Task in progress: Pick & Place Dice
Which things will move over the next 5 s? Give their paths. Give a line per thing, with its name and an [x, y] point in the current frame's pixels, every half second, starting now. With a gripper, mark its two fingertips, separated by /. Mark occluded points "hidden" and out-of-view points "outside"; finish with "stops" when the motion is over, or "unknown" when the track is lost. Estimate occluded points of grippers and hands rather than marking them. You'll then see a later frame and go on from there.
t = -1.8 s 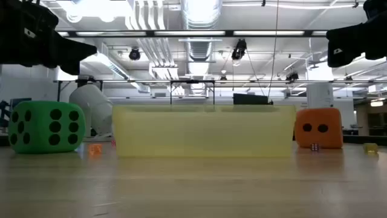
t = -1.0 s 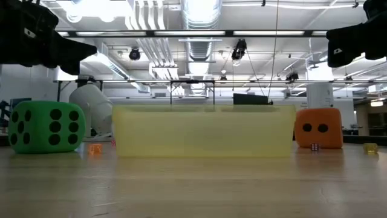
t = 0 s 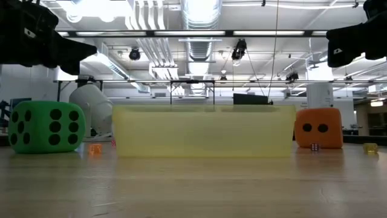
robot's left gripper: [95, 50]/[95, 49] [95, 50]/[95, 49] [95, 50]/[95, 49] [95, 50]/[95, 49] [95, 50]/[95, 49] [95, 50]/[95, 49] [95, 50]/[95, 49] [95, 50]/[95, 49] [96, 50]/[96, 50] [103, 67]/[103, 66] [104, 68]/[104, 68]
robot's right gripper: [328, 37]/[328, 37] [328, 37]/[328, 37] [328, 37]/[328, 37] [328, 29]/[328, 29] [327, 6]/[327, 6] [313, 15]/[313, 15] [336, 40]/[336, 40] [345, 45]/[345, 45] [335, 47]/[335, 50] [326, 54]/[329, 57] [327, 55]/[329, 59]

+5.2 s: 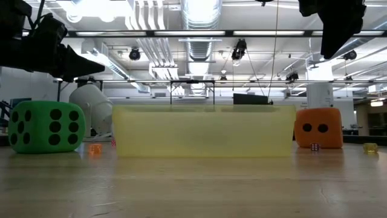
robot's right gripper: [324, 55]/[327, 59] [324, 55]/[326, 59] [321, 59]/[326, 64] [318, 62]/[323, 69] [307, 79]/[312, 84] [311, 95]/[315, 100] [317, 108]/[319, 112] [315, 106]/[318, 112] [314, 109]/[323, 115] [312, 110]/[323, 116] [311, 109]/[325, 116]

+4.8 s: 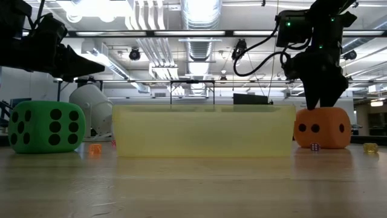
robot's right gripper: [312, 110]/[324, 116] [307, 107]/[323, 114] [308, 112]/[326, 118] [311, 119]/[328, 125] [311, 119]/[328, 125] [313, 120]/[327, 125] [311, 119]/[326, 125] [308, 118]/[322, 124] [307, 118]/[321, 124] [309, 123]/[323, 128] [312, 123]/[323, 128]

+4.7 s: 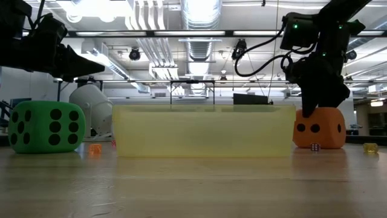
large orange foam die: [319, 128] [314, 124] [310, 120] [306, 116] [280, 90] [262, 82] [242, 79] [234, 72] [235, 77] [243, 89] [246, 105]
robot's left gripper: [104, 68]/[104, 68] [104, 68]/[104, 68] [104, 68]/[104, 68] [104, 68]/[104, 68] [104, 68]/[104, 68] [104, 68]/[104, 68] [104, 68]/[104, 68] [104, 68]/[104, 68] [92, 62]/[92, 62] stops
robot's right gripper: [310, 123]/[323, 128] [312, 123]/[322, 127] [309, 120]/[318, 124] [298, 104]/[305, 110] [279, 77]/[277, 86] [261, 66]/[254, 74] [241, 62]/[232, 70] [237, 57]/[229, 70] [236, 57]/[228, 69] [245, 66]/[234, 79] [248, 92]/[238, 101]

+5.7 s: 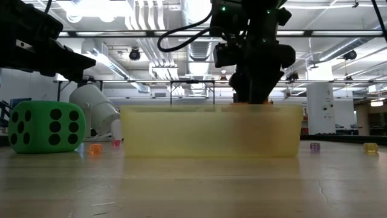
large orange foam die: [250, 126] [250, 126] [250, 126] [250, 121] [253, 121] [256, 121] [256, 120] [256, 120] [258, 116] stops
robot's right gripper: [253, 112]/[242, 116] [255, 111]/[243, 117] [253, 111]/[242, 117] [252, 104]/[242, 111] [259, 105]/[245, 113] [260, 107]/[248, 113] [259, 106]/[246, 113] [260, 103]/[246, 110] [261, 101]/[247, 107] [264, 102]/[248, 109] [263, 103]/[249, 109]

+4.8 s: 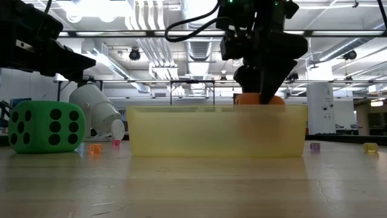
large orange foam die: [259, 117] [257, 117] [256, 117] [255, 117] [253, 116] [251, 115] [250, 115] [250, 115] stops
robot's left gripper: [93, 63]/[93, 62] [93, 63]/[93, 62] [93, 63]/[93, 62] [93, 63]/[93, 62] [96, 58]/[95, 57] [113, 45]/[112, 45] [152, 58]/[151, 58] [183, 71]/[183, 71] [219, 81]/[219, 80] [233, 76]/[233, 76] [240, 84]/[240, 84]
robot's right gripper: [264, 102]/[248, 109] [261, 102]/[247, 109] [262, 102]/[246, 109] [262, 102]/[244, 109] [260, 100]/[241, 107] [258, 100]/[239, 106] [260, 101]/[238, 106] [260, 100]/[237, 106] [259, 99]/[237, 105] [258, 98]/[236, 104] [256, 97]/[234, 103]

